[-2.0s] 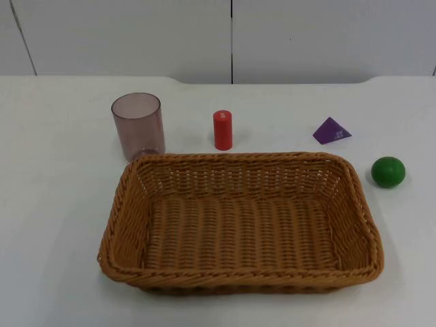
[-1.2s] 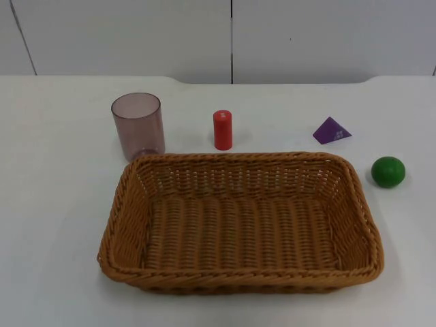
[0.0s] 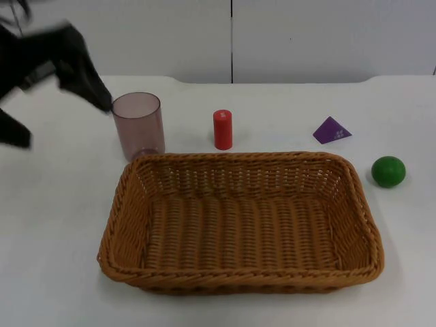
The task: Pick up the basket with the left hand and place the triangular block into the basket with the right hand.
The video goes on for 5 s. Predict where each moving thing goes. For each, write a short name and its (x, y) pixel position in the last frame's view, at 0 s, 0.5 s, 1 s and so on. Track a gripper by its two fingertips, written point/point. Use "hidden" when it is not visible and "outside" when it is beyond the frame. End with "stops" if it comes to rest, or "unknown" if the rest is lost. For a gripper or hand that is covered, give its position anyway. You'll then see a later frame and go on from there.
brown wicker basket: (241, 222) (241, 222) (247, 225) (253, 228) (248, 217) (197, 152) (146, 87) (145, 82) (143, 78) (142, 78) (137, 85)
robot's left gripper: (41, 143)/(104, 116) (99, 235)/(159, 218) (119, 236)/(176, 218) (145, 237)/(159, 233) (151, 226)/(159, 223) (117, 151)/(125, 148) (34, 123)/(42, 118) (31, 121)/(39, 117) (27, 117)/(36, 111) (26, 118)/(34, 113) (20, 121)/(29, 116)
robot's right gripper: outside outside outside outside outside outside outside outside (379, 76)/(423, 61) (350, 115)/(372, 89) (325, 145)/(341, 117)

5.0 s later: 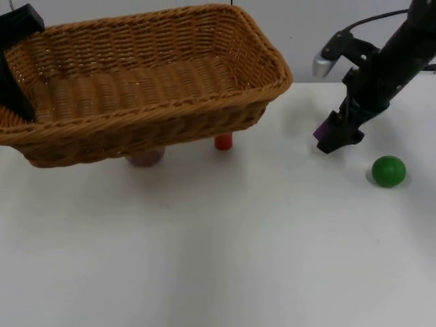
brown wicker basket: (137, 85) (136, 82) (133, 74) (131, 70) (131, 69) (156, 75) (187, 83) (200, 81) (200, 74) (201, 75) (201, 79)
purple triangular block: (331, 131) (331, 131) (322, 132) (319, 131) (319, 130) (337, 88) (361, 36) (327, 10) (255, 2) (243, 27) (244, 62)
robot's left gripper: (20, 121)/(29, 116) (19, 120)/(28, 115) (16, 107)/(25, 102) (14, 105)/(23, 100) (14, 105)/(23, 100) (14, 105)/(23, 100) (67, 113)/(76, 109) (80, 105)/(88, 101) (81, 99)/(90, 95) (81, 99)/(90, 95) (80, 106)/(89, 102)
robot's right gripper: (325, 145)/(341, 117) (319, 148)/(337, 120) (324, 144)/(332, 132) (321, 140)/(332, 127) (313, 136)/(324, 124) (316, 136)/(324, 130) (354, 67)/(367, 63) outside outside (229, 50)/(252, 42) (227, 74)/(248, 65)

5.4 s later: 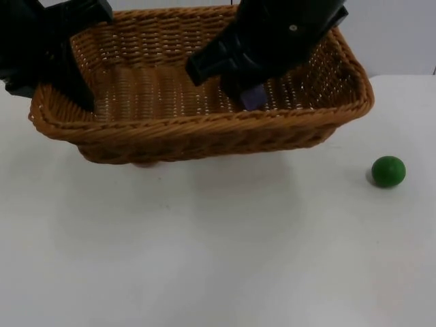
brown wicker basket: (202, 82) (202, 82) (202, 82) (202, 82) (201, 90) (225, 131) (249, 173) (268, 207) (265, 212) (261, 217) (257, 223)
purple triangular block: (246, 89) (246, 89) (246, 89) (246, 88) (247, 97) (267, 137) (286, 178) (301, 212) (298, 218) (295, 224) (291, 231)
robot's left gripper: (81, 109)/(90, 104) (81, 109)/(90, 104) (81, 109)/(90, 104) (81, 109)/(90, 104) (81, 112)/(90, 108) (79, 123)/(88, 119) (102, 226)/(111, 222) (153, 234)/(162, 231) (134, 227)/(142, 224) (142, 237)/(150, 235) (148, 239)/(156, 237)
robot's right gripper: (231, 88)/(251, 79) (225, 92)/(257, 77) (212, 15)/outside outside outside outside outside outside outside outside outside

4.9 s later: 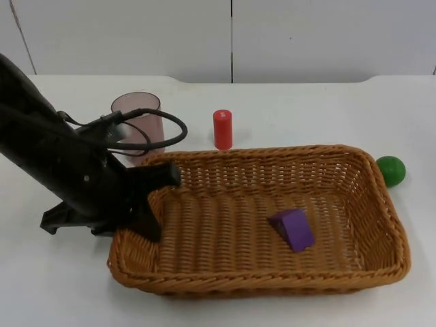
brown wicker basket: (259, 221) (249, 231) stops
purple triangular block: (292, 229) (285, 238) stops
robot's left gripper: (149, 240)/(156, 238) (135, 246)/(158, 238) (92, 227)/(155, 212) outside/(74, 18) outside outside outside outside outside stops

